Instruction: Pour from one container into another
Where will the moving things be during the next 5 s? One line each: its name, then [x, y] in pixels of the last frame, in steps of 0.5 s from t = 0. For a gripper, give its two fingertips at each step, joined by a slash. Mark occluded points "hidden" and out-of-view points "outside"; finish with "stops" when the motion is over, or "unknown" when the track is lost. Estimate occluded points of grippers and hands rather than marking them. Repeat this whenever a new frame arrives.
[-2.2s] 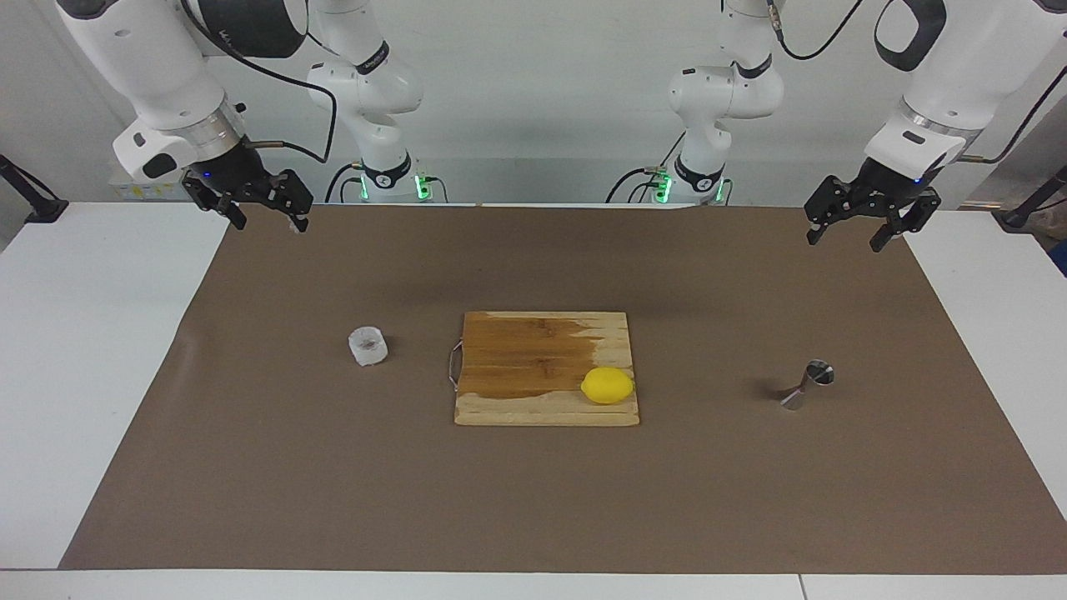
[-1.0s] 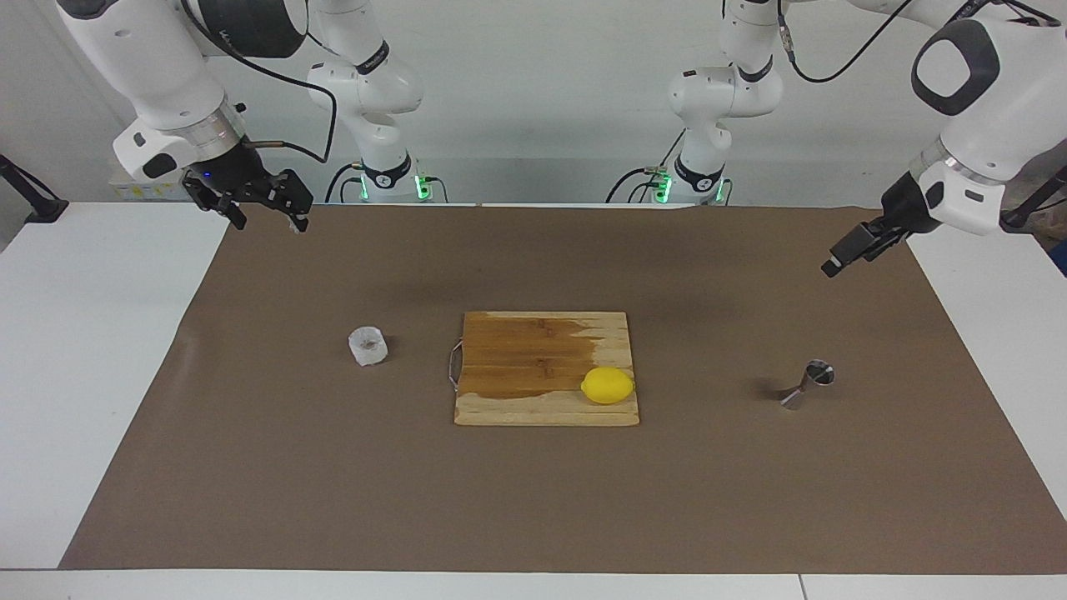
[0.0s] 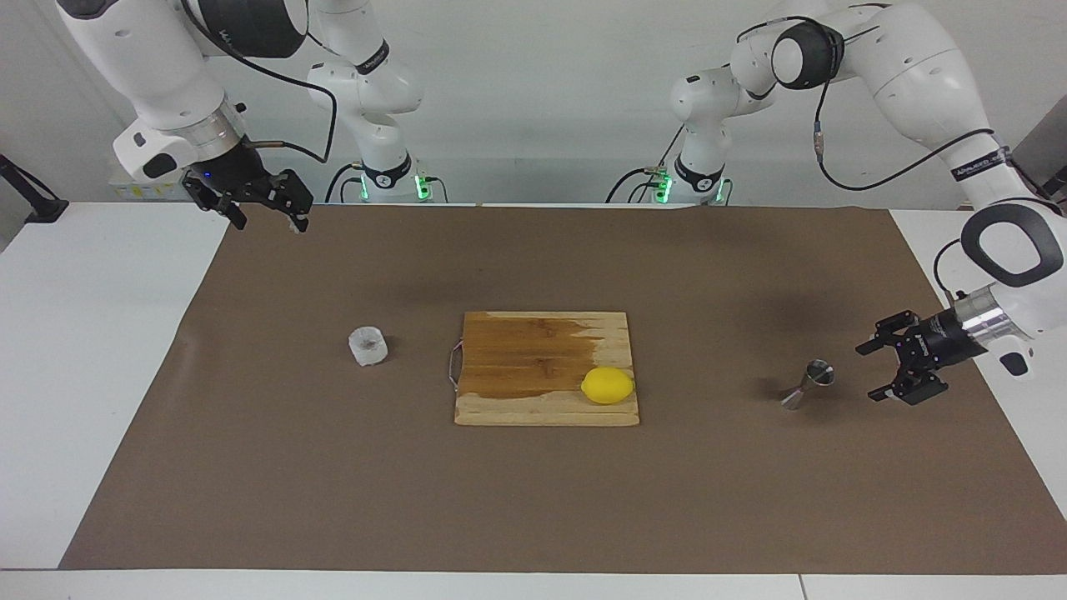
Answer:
metal jigger: [807, 385] [807, 385] [807, 385] [807, 385] [807, 385] [807, 385] [765, 383] [698, 366] [597, 332] [580, 309] [564, 298]
robot's left gripper: [876, 399]/[862, 357] [855, 416]/[828, 374] [832, 408]/[800, 369] [825, 410]/[790, 371] [813, 406]/[800, 393] [811, 400]/[801, 391] [732, 398]/[722, 389] [637, 367]/[629, 357] [585, 346]/[579, 335] [568, 325]/[564, 315] [581, 304]/[578, 294]

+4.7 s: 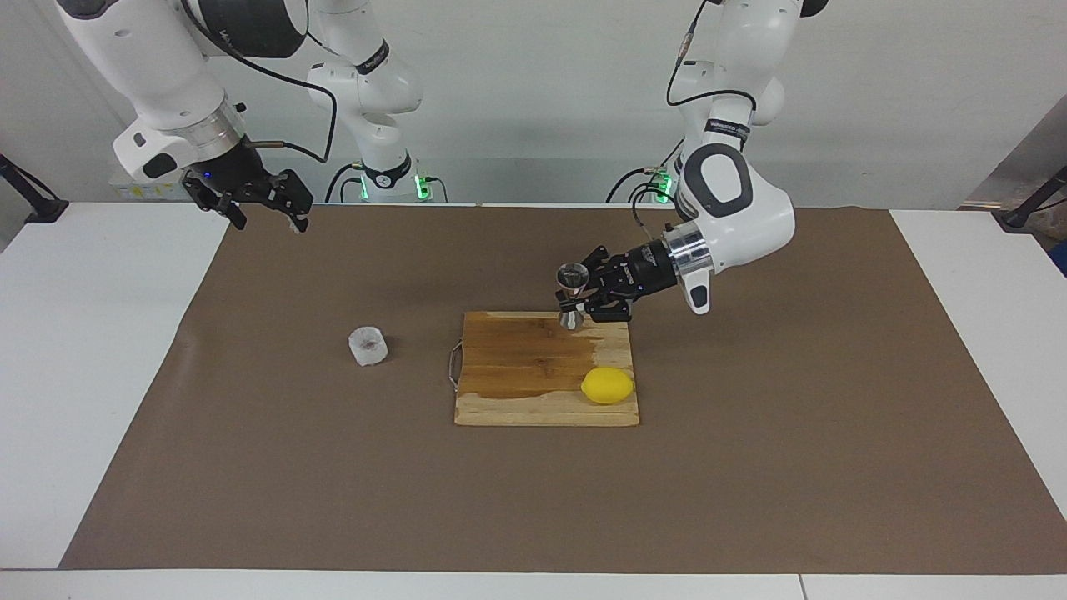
metal jigger: [572, 295] [557, 301] [548, 310] [547, 325] [548, 340] stops
robot's left gripper: [563, 313]/[559, 302] [558, 306]/[556, 297] [536, 326]/[533, 316] [540, 349]/[537, 340] [535, 357]/[531, 348] [535, 361]/[530, 350] [544, 369]/[530, 335] [546, 361]/[529, 323] [546, 348]/[527, 308] [546, 317]/[535, 282] [581, 292]/[596, 272]
robot's right gripper: [245, 224]/[303, 226] [245, 224]/[303, 226] [245, 224]/[303, 226] [245, 224]/[303, 226] [247, 214]/[303, 216] [243, 206]/[299, 207] [218, 244]/[278, 228] [254, 271]/[299, 234] [278, 294]/[307, 249] [306, 332]/[326, 289] [344, 351]/[359, 312]

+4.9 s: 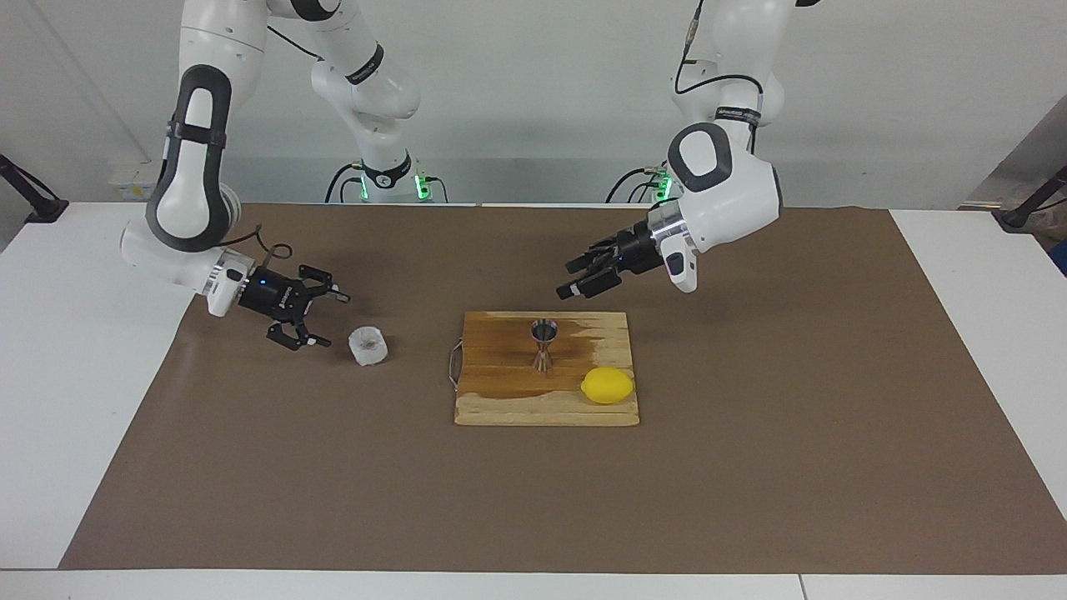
small white cup: [368, 345] [368, 345] [368, 345] [384, 344] [438, 339] [486, 317] [506, 308] [499, 310] [508, 309] [516, 310] [518, 311]
robot's left gripper: [564, 294]/[572, 271] [616, 292]/[650, 284] [658, 292]/[706, 297] [742, 273]/[796, 280] [816, 241]/[876, 245] [821, 243]/[883, 246] [815, 243]/[875, 245] stops
robot's right gripper: [335, 345]/[351, 304] [363, 363]/[377, 325] [368, 363]/[381, 330] [382, 361]/[389, 340] [440, 361]/[450, 337] [483, 336]/[490, 313] [505, 324]/[508, 303] [497, 328]/[500, 308] [509, 324]/[510, 307] [518, 323]/[518, 306] [518, 324]/[518, 307]

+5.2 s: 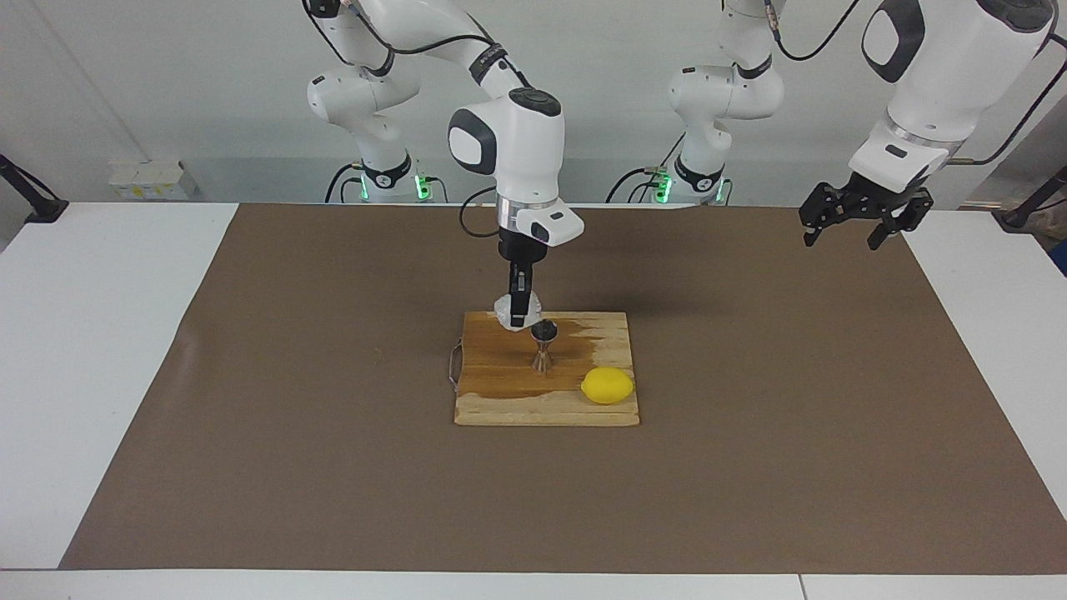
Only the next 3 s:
small white cup: [518, 312] [517, 320] [490, 320] [432, 333] [375, 330] stops
robot's right gripper: [518, 324]/[518, 308] [518, 333]/[520, 317] [490, 337]/[496, 317] [432, 350]/[439, 330] [378, 345]/[386, 327] [371, 347]/[382, 318] [360, 330]/[379, 289]

